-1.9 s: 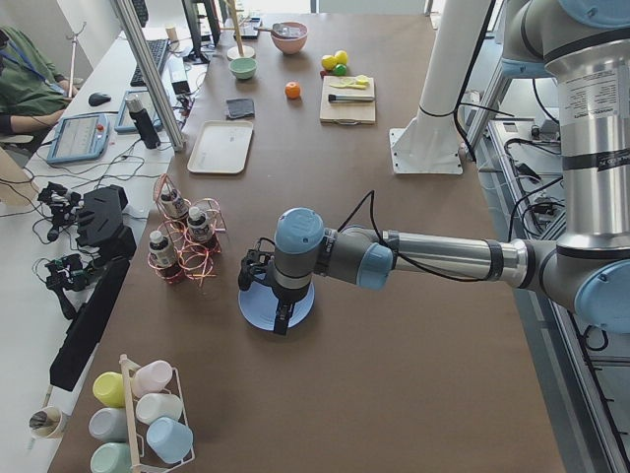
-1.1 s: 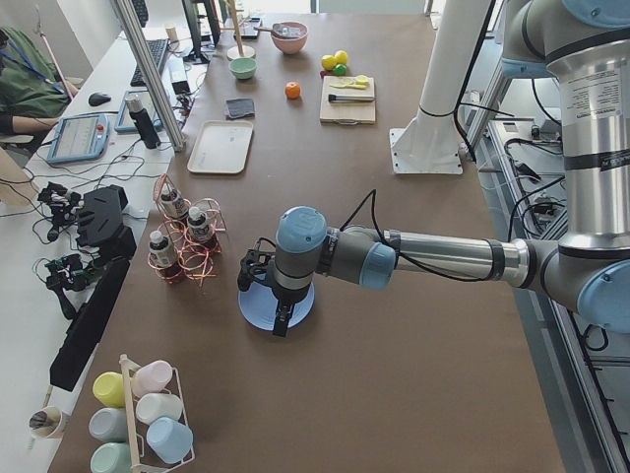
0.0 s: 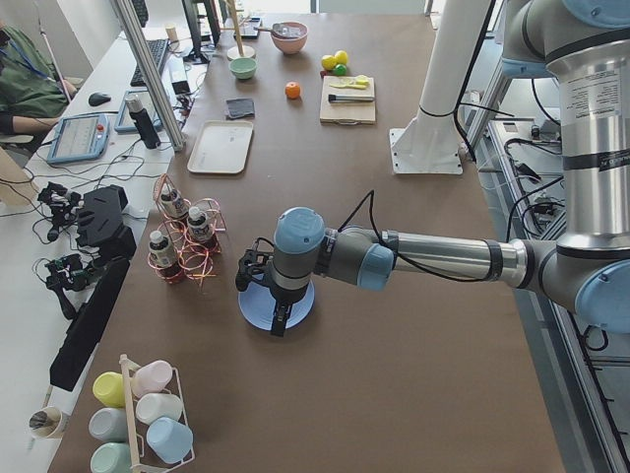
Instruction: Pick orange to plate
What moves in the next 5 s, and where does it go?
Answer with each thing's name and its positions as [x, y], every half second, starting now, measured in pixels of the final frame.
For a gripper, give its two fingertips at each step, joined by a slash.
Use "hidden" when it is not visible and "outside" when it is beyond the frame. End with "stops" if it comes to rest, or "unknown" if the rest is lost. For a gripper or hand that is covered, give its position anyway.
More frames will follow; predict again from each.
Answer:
robot's left gripper: [278, 331]/[288, 297] [272, 334]/[282, 300] [265, 329]/[275, 296] [263, 328]/[274, 295] [266, 335]/[277, 302] [265, 336]/[277, 302] [264, 347]/[275, 313] [261, 346]/[268, 314] [268, 340]/[275, 310] [275, 340]/[282, 310] [280, 341]/[286, 313]
robot's right gripper: [306, 1]/outside [306, 0]/outside outside outside outside outside [302, 3]/outside [300, 6]/outside [299, 11]/[300, 4] stops

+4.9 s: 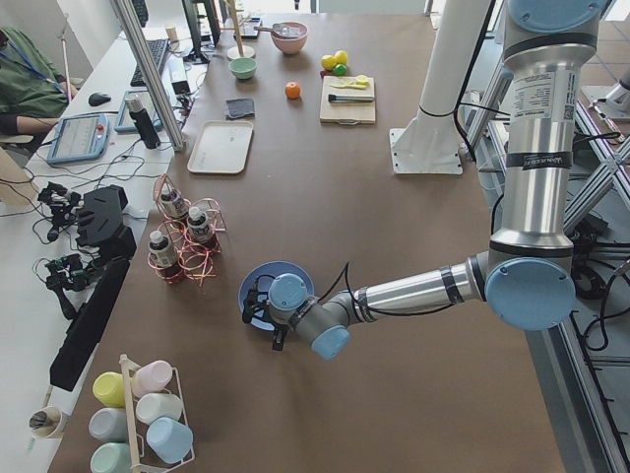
blue plate: [277, 297] [281, 294] [285, 290] [275, 264] [272, 233] [280, 191] [288, 150] [296, 145] [303, 146] [310, 147] [311, 147]
robot's left gripper: [279, 342]/[285, 313] [283, 333]/[285, 323] [282, 323]/[283, 319] [273, 302]/[273, 300] [270, 258]/[270, 256] [283, 207]/[283, 206] [297, 170]/[297, 169] [317, 165]/[316, 164] [320, 165]/[318, 160] [308, 171]/[301, 150] [292, 174]/[286, 152]
robot's right gripper: [298, 13]/[300, 6] [298, 14]/[300, 7] [297, 14]/[298, 7] [291, 13]/[292, 6] [286, 33]/[287, 26] [283, 60]/[283, 52] [284, 80]/[285, 70] [288, 89]/[288, 79] [290, 94]/[290, 83] [293, 98]/[294, 88] [290, 97]/[291, 89]

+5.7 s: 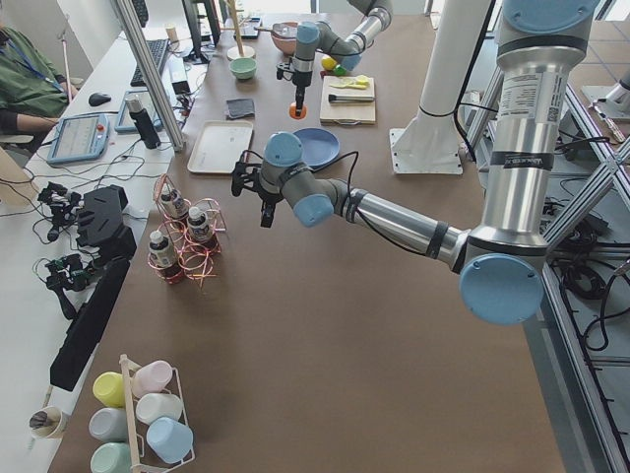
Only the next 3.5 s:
orange: [297, 110] [306, 127] [311, 139] stops
robot's left gripper: [265, 224]/[269, 197] [254, 266]/[260, 236] [256, 299]/[263, 267] [260, 305]/[266, 272] [264, 308]/[271, 275] [276, 331]/[288, 299] [268, 327]/[283, 296] [272, 332]/[286, 299]
robot's right gripper: [298, 118]/[298, 110] [310, 136]/[310, 126] [310, 147]/[310, 137] [309, 146]/[310, 133] [298, 95]/[301, 84] [292, 48]/[291, 37] [296, 16]/[294, 8] [311, 9]/[311, 1]

